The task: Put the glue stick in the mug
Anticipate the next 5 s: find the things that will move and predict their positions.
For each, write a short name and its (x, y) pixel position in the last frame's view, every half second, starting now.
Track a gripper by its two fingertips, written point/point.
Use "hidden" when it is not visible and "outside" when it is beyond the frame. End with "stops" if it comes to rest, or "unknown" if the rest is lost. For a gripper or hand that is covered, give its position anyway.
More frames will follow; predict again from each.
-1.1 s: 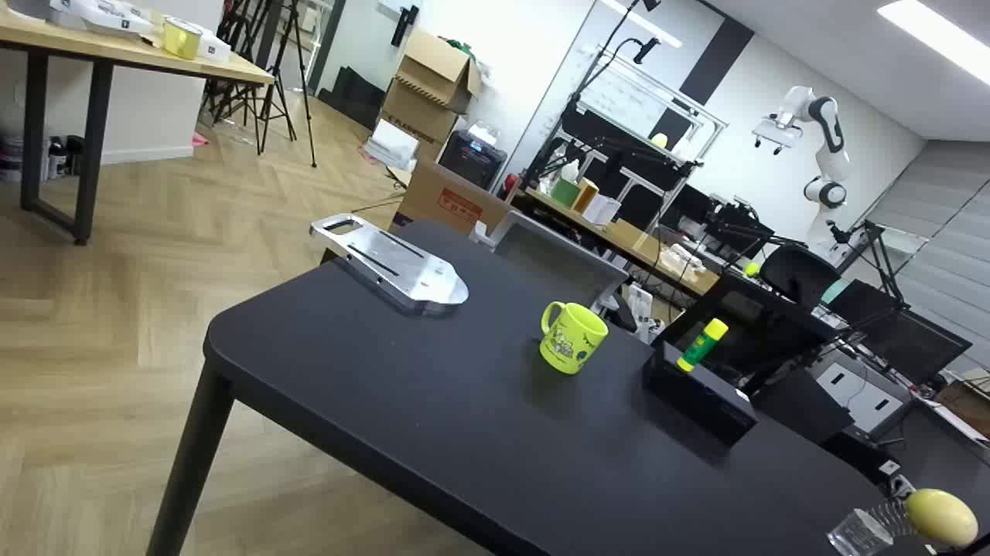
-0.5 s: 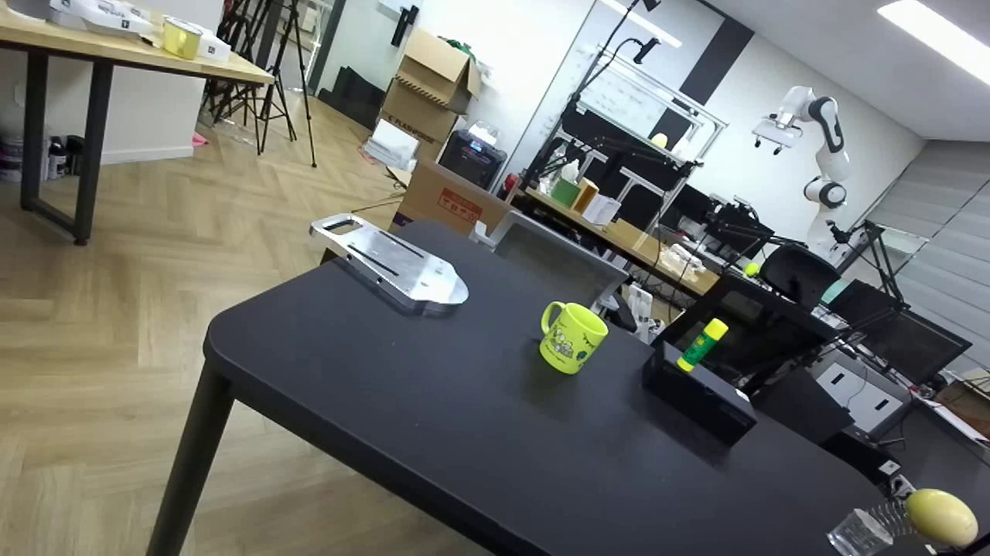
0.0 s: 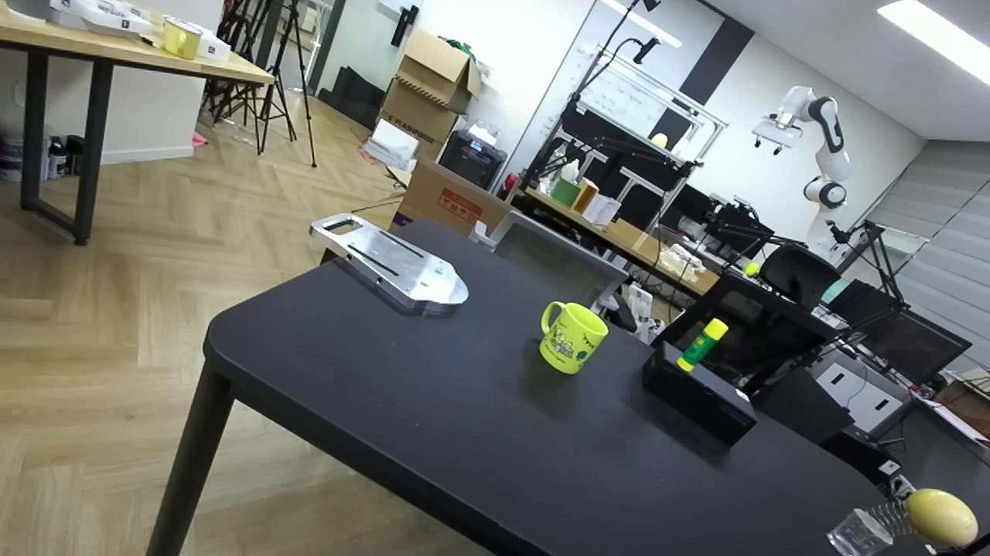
black robot gripper: outside outside outside (939, 275)/(984, 310) (913, 283)/(957, 318) (865, 299)/(906, 332) (794, 304)/(832, 334) (757, 296)/(791, 322) (751, 300)/(783, 326) (718, 306)/(751, 330) (703, 313)/(734, 336)

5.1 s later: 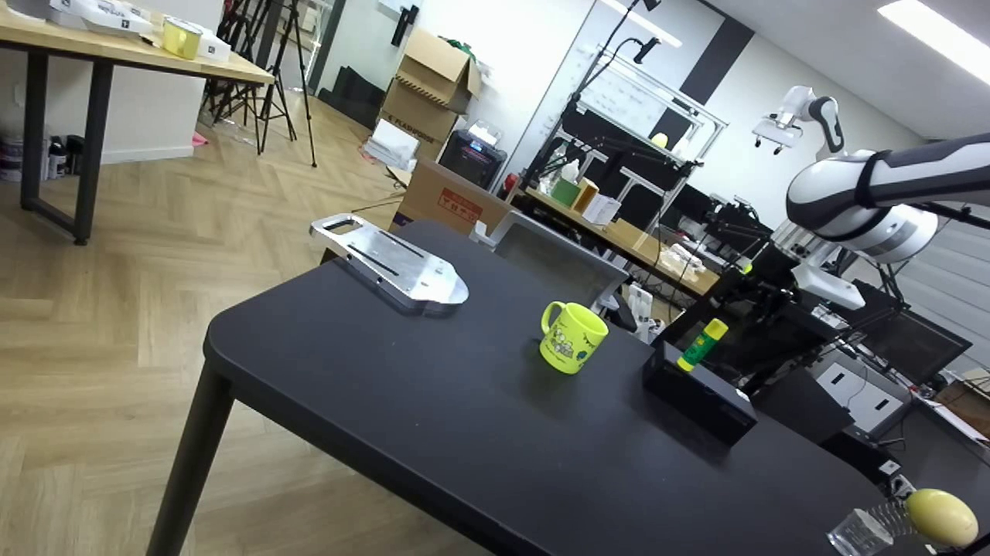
green and yellow glue stick: (702, 344) (704, 318) (706, 292) (707, 267) (686, 263) (665, 260) (641, 281) (618, 303) (597, 325) (588, 339) (585, 344)
black robot gripper: (701, 315)/(730, 338) (706, 291)/(731, 309) (711, 267)/(732, 280) (715, 244)/(732, 253) (693, 241)/(710, 249) (671, 238)/(688, 246) (647, 259)/(665, 267) (623, 283)/(642, 289) (602, 305)/(622, 311) (597, 318)/(619, 322) (614, 300)/(642, 306)

